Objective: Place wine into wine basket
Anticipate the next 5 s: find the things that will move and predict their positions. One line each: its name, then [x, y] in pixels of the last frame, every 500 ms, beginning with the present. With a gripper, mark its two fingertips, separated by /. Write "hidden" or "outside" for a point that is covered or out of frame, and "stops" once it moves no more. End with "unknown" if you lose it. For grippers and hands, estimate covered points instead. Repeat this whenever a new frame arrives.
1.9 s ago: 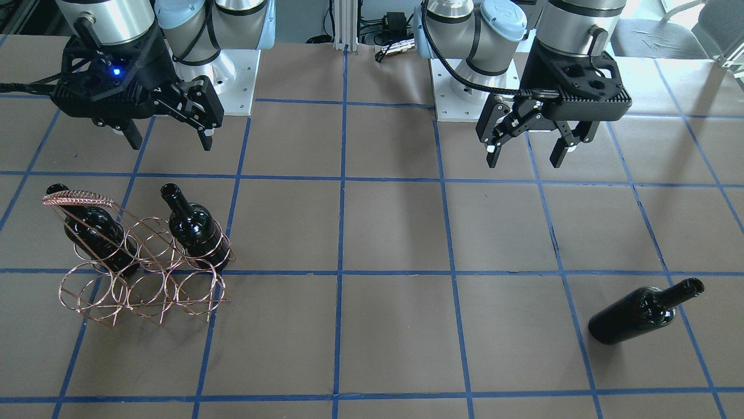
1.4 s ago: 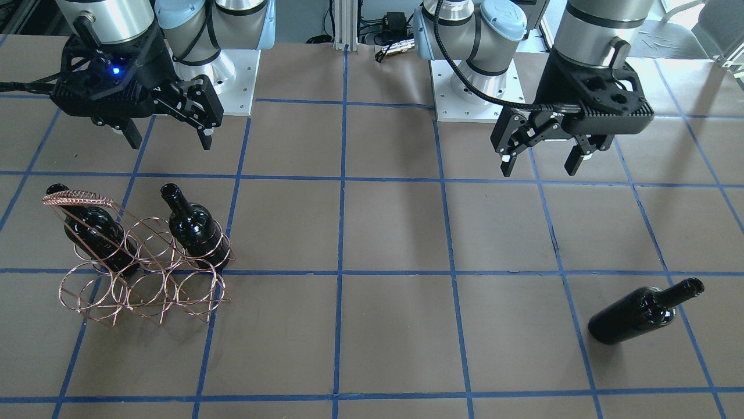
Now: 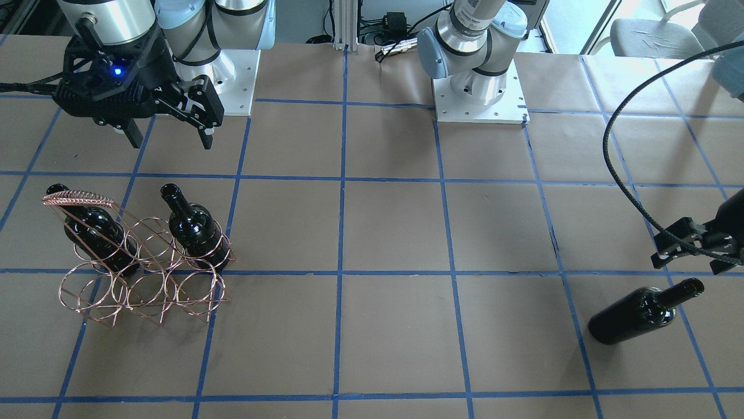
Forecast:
dark wine bottle: [639, 313] [639, 313] [639, 313] [639, 313] [641, 311] [600, 293] [523, 262] [446, 231] [398, 210] [380, 198] [366, 190]
robot's left gripper: [709, 265]/[652, 259] [698, 279]/[645, 273] [700, 287]/[647, 282] [689, 291]/[652, 286] [682, 293]/[663, 289] [667, 275]/[648, 272] [594, 242]/[577, 242] [479, 203]/[462, 206] [395, 159]/[379, 163] [380, 150]/[364, 153] [384, 151]/[362, 155]

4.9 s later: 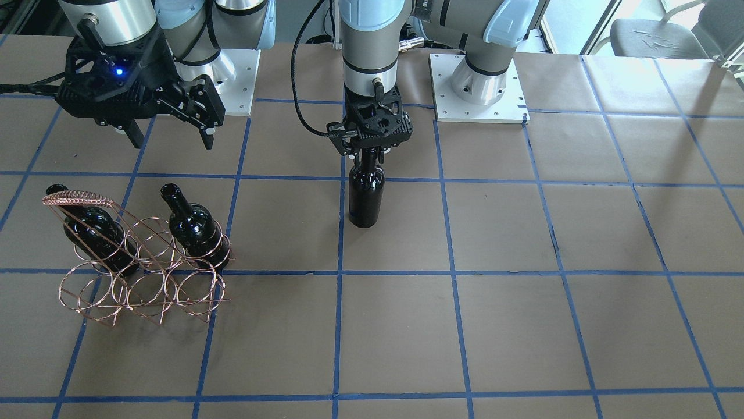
robot's left gripper: [381, 151]/[364, 154] [403, 151]/[358, 159] [468, 164]/[416, 170] [514, 127]/[457, 130] [509, 121]/[453, 122] [527, 120]/[469, 124] [528, 116]/[470, 120] stops
robot's right gripper: [213, 142]/[153, 141] [215, 141]/[155, 141] [248, 135]/[190, 131] [323, 129]/[269, 122] [367, 128]/[316, 123] [384, 139]/[335, 134] [397, 147]/[350, 142] [394, 150]/[350, 145] [390, 150]/[353, 146] [386, 146]/[361, 144] [382, 144]/[366, 143]

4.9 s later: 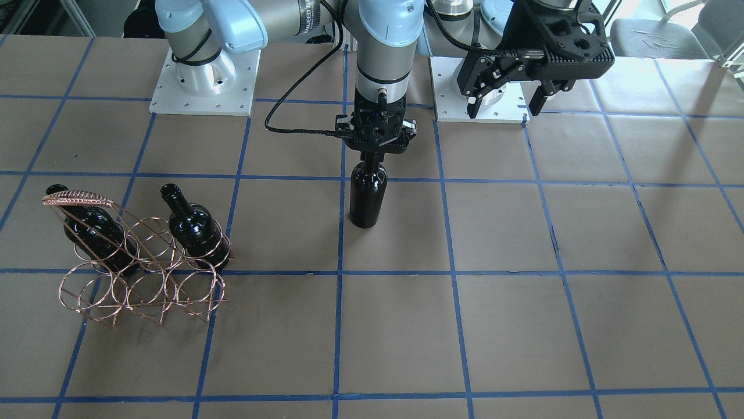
dark wine bottle: [369, 190] [367, 188] [363, 185] [296, 169] [230, 152] [174, 145] [145, 164] [118, 183] [115, 197] [115, 207] [119, 210]
robot's right gripper: [381, 145]/[367, 143] [381, 143]/[366, 142] [378, 139]/[362, 138] [333, 122]/[316, 121] [242, 97]/[224, 97] [169, 90]/[149, 92] [127, 102]/[105, 105] [117, 131]/[95, 135] [103, 145]/[82, 150] [104, 154]/[83, 159] [108, 155]/[87, 160]

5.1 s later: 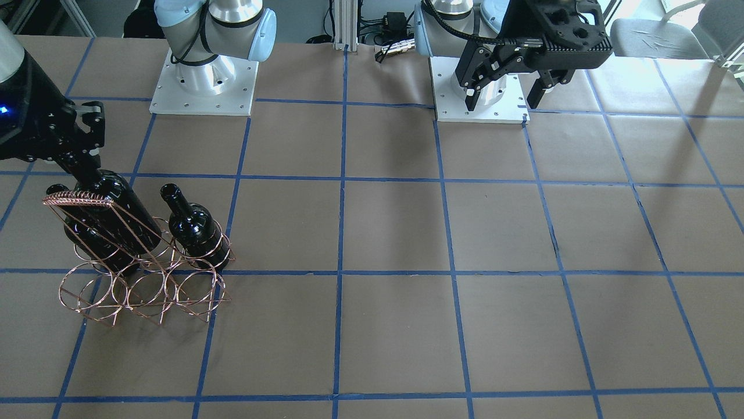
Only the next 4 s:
dark wine bottle: [121, 211] [127, 213] [133, 216] [138, 220] [142, 224] [145, 228] stops
robot's right gripper: [109, 155]/[89, 160] [113, 156]/[94, 161] [119, 162]/[99, 166] [133, 185]/[115, 190] [139, 195]/[121, 199] [142, 193]/[113, 199] [130, 154]/[70, 160] [164, 58]/[101, 58] [213, 52]/[151, 49]

